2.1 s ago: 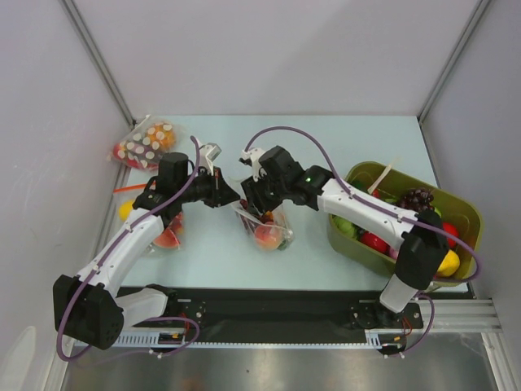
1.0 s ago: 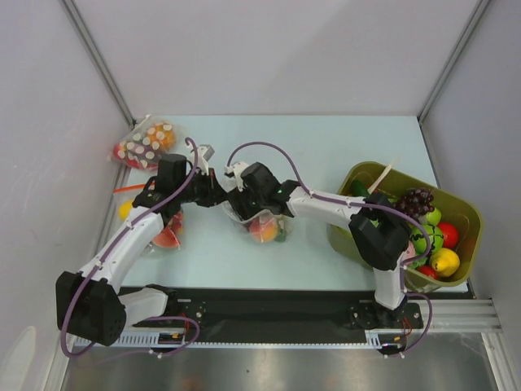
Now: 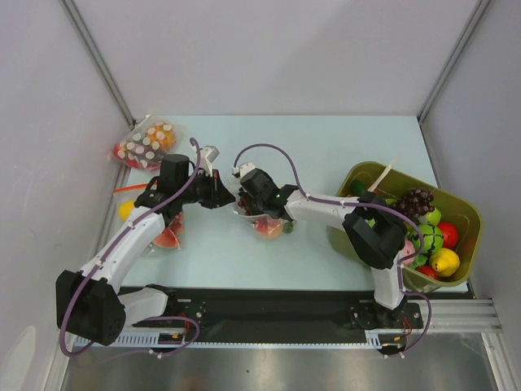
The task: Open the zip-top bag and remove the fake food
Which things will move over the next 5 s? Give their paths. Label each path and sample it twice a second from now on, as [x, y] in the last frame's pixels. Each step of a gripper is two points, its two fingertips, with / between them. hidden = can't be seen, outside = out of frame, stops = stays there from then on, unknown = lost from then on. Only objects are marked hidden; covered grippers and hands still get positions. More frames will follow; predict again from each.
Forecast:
clear polka-dot zip-top bag: [260, 210] [268, 213] [273, 216] [271, 218] stops
red grape bunch: [250, 204] [255, 205] [257, 206] [248, 202] [273, 180] [339, 162] [389, 181] [393, 194] [392, 196] stops
peach: [268, 226] [276, 230] [282, 230] [271, 221] stops
orange-green mango: [282, 216] [288, 223] [292, 228] [288, 232] stops
robot's right gripper: [252, 208]/[254, 207] [259, 204]/[261, 202] [254, 203]/[256, 202] [246, 197]/[246, 195] [251, 181]/[251, 180] [343, 146]/[344, 146] [397, 167]/[399, 168] [396, 181]/[398, 182] [387, 179]/[404, 186] [365, 156]/[383, 157] [257, 182]/[263, 178]

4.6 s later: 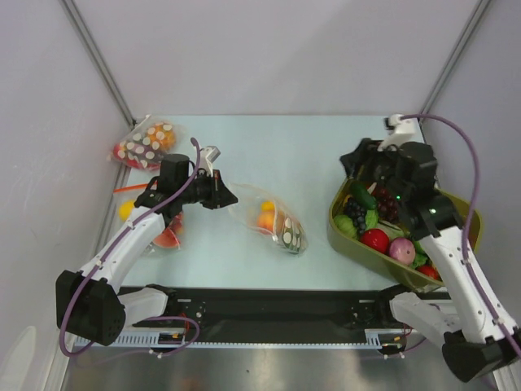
clear polka-dot zip-top bag: [269, 218] [269, 218] [270, 218] [272, 216] [273, 214] [272, 212] [271, 211] [273, 210] stops
peach: [269, 222] [269, 222] [269, 222] [269, 222] [269, 222] [269, 222] [269, 222] [289, 198] [309, 174] [342, 155] [370, 165]
orange-green mango: [288, 232] [288, 232] [288, 232] [289, 229] [290, 224] [288, 221] [288, 219] [291, 219] [295, 219] stops
robot's right gripper: [341, 157]/[358, 157] [246, 185]/[251, 182] [250, 205]/[255, 202] [263, 219]/[271, 214] [256, 218]/[276, 207] [254, 218]/[274, 208] [257, 218]/[274, 210] [251, 198]/[269, 190] [261, 176]/[278, 169] [337, 148]/[357, 150] [364, 155]/[386, 160]

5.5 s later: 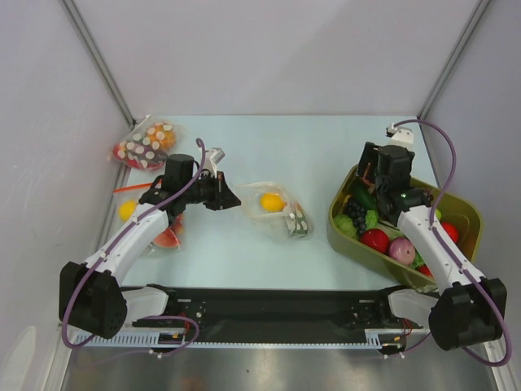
clear polka-dot zip-top bag: [275, 209] [275, 209] [275, 209] [275, 209] [277, 210] [279, 209] [281, 209] [286, 210] [294, 214] [297, 218] [293, 227]
orange-green mango: [297, 218] [297, 218] [297, 218] [297, 218] [295, 218] [294, 215] [296, 213] [298, 212] [302, 212] [292, 203] [270, 206]
yellow lemon: [273, 202] [273, 202] [273, 202] [273, 202] hidden hidden hidden hidden [287, 204] hidden [295, 221]
robot's left gripper: [240, 202]/[240, 202] [240, 202]/[240, 202] [240, 202]/[240, 202] [240, 203]/[240, 203] [242, 204]/[242, 204] [247, 206]/[247, 206] [248, 205]/[248, 205] [260, 202]/[260, 202] [266, 205]/[266, 205] [264, 205]/[264, 205] [261, 204]/[261, 204]
robot's right gripper: [364, 162]/[389, 168] [365, 160]/[396, 167] [304, 152]/[314, 149] [245, 202]/[250, 198] [268, 217]/[274, 212] [278, 218]/[293, 208] [277, 218]/[295, 207] [287, 217]/[306, 208] [290, 226]/[306, 221] [282, 215]/[298, 209] [263, 225]/[274, 215]

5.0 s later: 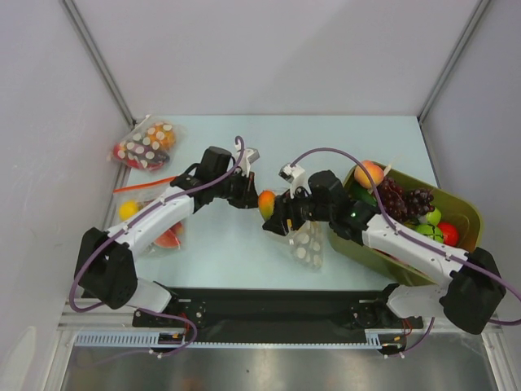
clear polka-dot zip-top bag: [293, 227] [292, 227] [284, 222] [283, 222] [283, 222] [283, 222] [283, 222] [283, 222] [286, 219] [287, 211] [282, 203]
orange-green mango: [269, 208] [296, 177] [387, 165] [361, 193] [350, 199] [347, 203] stops
yellow lemon: [295, 221] [298, 218] [290, 217] [289, 216] [289, 216] [289, 216] [289, 216] [289, 216] [290, 213] [276, 204] [263, 199]
robot's left gripper: [261, 204]/[261, 204] [260, 204]/[260, 204] [253, 197]/[253, 197] [253, 196]/[253, 196] [253, 196]/[253, 196] [253, 196]/[253, 196] [253, 196]/[253, 196] [253, 197]/[253, 197] [254, 197]/[254, 197] [256, 200]/[256, 200] [262, 204]/[262, 204]
robot's right gripper: [264, 225]/[275, 216] [281, 192]/[295, 181] [372, 169]/[393, 173] [348, 197]/[365, 201] [338, 203]/[356, 207] [339, 203]/[360, 208] [352, 182]/[377, 185] [265, 207]/[280, 198] [262, 214]/[273, 207] [281, 214]/[297, 206] [266, 201]/[285, 192]

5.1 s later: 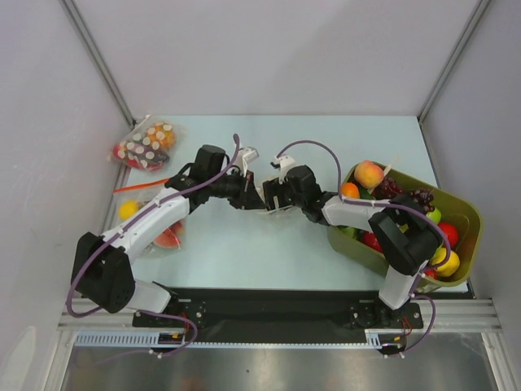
clear polka-dot zip-top bag: [280, 201] [276, 200] [276, 201] [277, 201] [276, 201] [273, 201] [275, 203] [281, 199] [274, 198] [268, 196] [267, 196]
yellow lemon: [260, 198] [260, 200] [260, 200] [261, 200] [264, 202] [267, 206] [273, 205] [284, 181] [344, 172] hidden [446, 205]
robot's left gripper: [265, 206]/[265, 206] [240, 181]/[257, 184] [242, 185]/[259, 185] [256, 185]/[262, 185] [259, 192]/[259, 192] [260, 193]/[260, 193] [260, 192]/[260, 192] [259, 193]/[259, 193] [246, 185]/[246, 185] [241, 179]/[241, 179] [240, 177]/[240, 177]
robot's right gripper: [263, 201]/[281, 193] [263, 206]/[280, 198] [262, 204]/[279, 197] [260, 200]/[278, 194] [259, 196]/[277, 192] [257, 203]/[275, 198] [262, 203]/[278, 198] [276, 177]/[293, 173] [350, 169]/[371, 170] [437, 187]/[459, 200] [454, 190]/[473, 206]

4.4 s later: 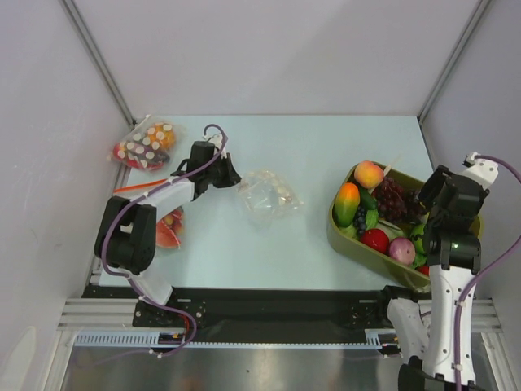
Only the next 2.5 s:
clear polka-dot zip-top bag: [268, 195] [267, 196] [265, 196] [265, 198] [265, 209] [265, 212]
yellow lemon: hidden [446, 205] hidden hidden [458, 239] hidden
robot's left gripper: [240, 179]/[240, 179] [240, 177]/[240, 177] [240, 177]/[240, 177] [237, 178]/[241, 178] [207, 171]/[232, 168] [172, 165]/[202, 163]
robot's right gripper: [431, 185]/[454, 198] [453, 190]/[472, 206] [450, 186]/[477, 210] [404, 171]/[433, 185] [343, 174]/[372, 175] [342, 161]/[372, 159]

